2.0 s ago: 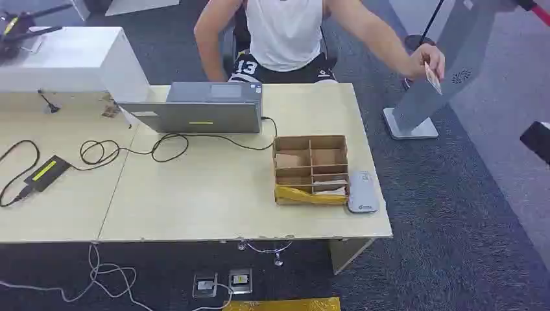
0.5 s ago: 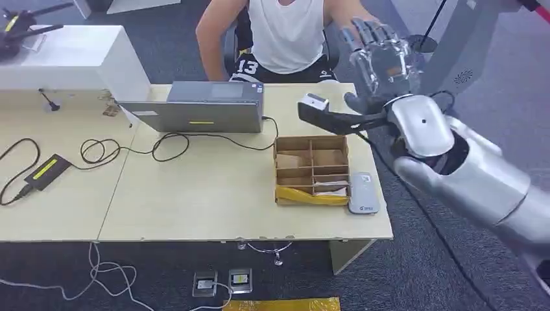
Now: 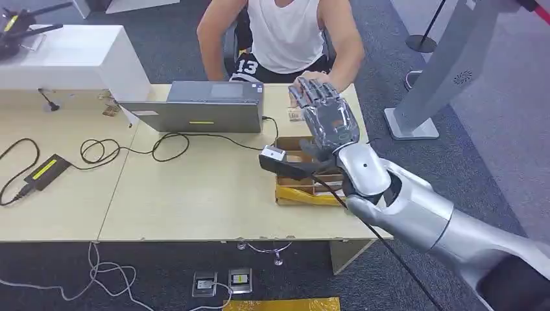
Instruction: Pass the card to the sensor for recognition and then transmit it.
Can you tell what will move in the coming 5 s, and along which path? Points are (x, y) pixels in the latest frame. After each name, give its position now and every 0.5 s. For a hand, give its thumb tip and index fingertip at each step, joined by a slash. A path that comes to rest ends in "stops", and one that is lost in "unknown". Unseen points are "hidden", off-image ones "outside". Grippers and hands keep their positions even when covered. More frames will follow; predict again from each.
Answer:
white printed ID card: (297, 113) (310, 129) (333, 119) (335, 119) (338, 119) (346, 124) (364, 139) (398, 165) (398, 176) (387, 186) (382, 190)
human hand on the left: (297, 101)/(292, 105) (306, 119)/(299, 125) (327, 111)/(321, 116) (330, 107)/(325, 113) (321, 96)/(311, 102) outside outside (288, 12)/(288, 4) outside outside outside
right robot hand: (303, 143)/(291, 88) (315, 133)/(313, 76) (333, 125)/(337, 66) (332, 111)/(336, 83) (338, 106)/(340, 95) (346, 114)/(351, 104) (364, 131)/(371, 122) (397, 161)/(406, 154) (397, 172)/(406, 164) (386, 182)/(394, 174) (381, 189)/(390, 180)

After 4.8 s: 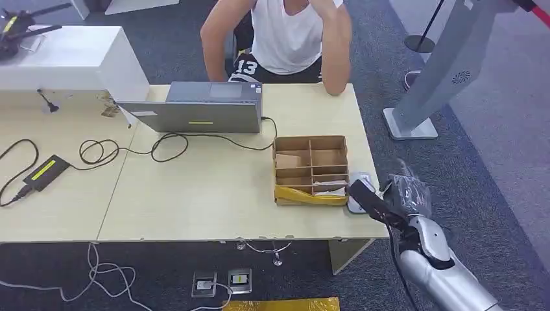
white printed ID card: (384, 190) (380, 191) (375, 189) (372, 184) (376, 164) (387, 120) (379, 101) (365, 88) (328, 103) (319, 105) (319, 105)
human hand on the left: outside outside (289, 11)/(286, 5) (289, 10)/(285, 5) (297, 31)/(302, 29) (320, 85)/(349, 92) (339, 93)/(361, 96) (358, 89)/(364, 86) (328, 93)/(332, 100) (320, 94)/(330, 107) (320, 94)/(326, 108)
right robot hand: (383, 188)/(392, 179) (378, 190)/(387, 181) (375, 188)/(383, 180) (372, 182)/(381, 174) (376, 161)/(385, 150) (389, 114)/(397, 99) (380, 101)/(389, 83) (365, 96)/(375, 76) (367, 106)/(377, 50) (324, 137)/(319, 79) (318, 178)/(310, 123)

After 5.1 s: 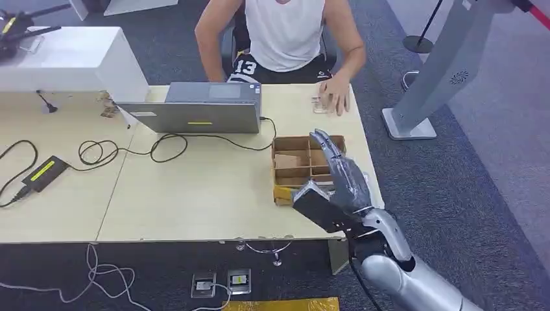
right robot hand: (320, 186)/(312, 132) (329, 190)/(329, 137) (336, 191)/(339, 139) (338, 190)/(339, 140) (336, 197)/(336, 147) (331, 203)/(331, 156) (329, 203)/(330, 157) (327, 202)/(328, 158) (329, 197)/(331, 164) (331, 193)/(334, 170) (332, 190)/(335, 172)

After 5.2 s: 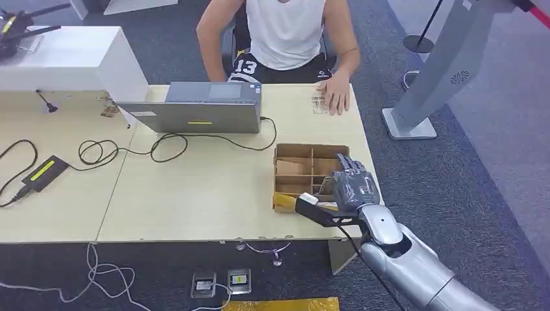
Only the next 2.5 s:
brown card: (328, 186) (332, 174) (346, 128) (348, 120) (352, 112) (357, 104)
human hand on the left: (316, 89)/(326, 109) (316, 89)/(326, 109) (314, 85)/(324, 102) (313, 75)/(323, 80) (329, 87)/(339, 89) (345, 100)/(356, 99)
right robot hand: (332, 190)/(335, 173) (335, 175)/(338, 160) (348, 122)/(352, 108) (352, 115)/(355, 99) (354, 111)/(359, 88) (356, 107)/(364, 77)

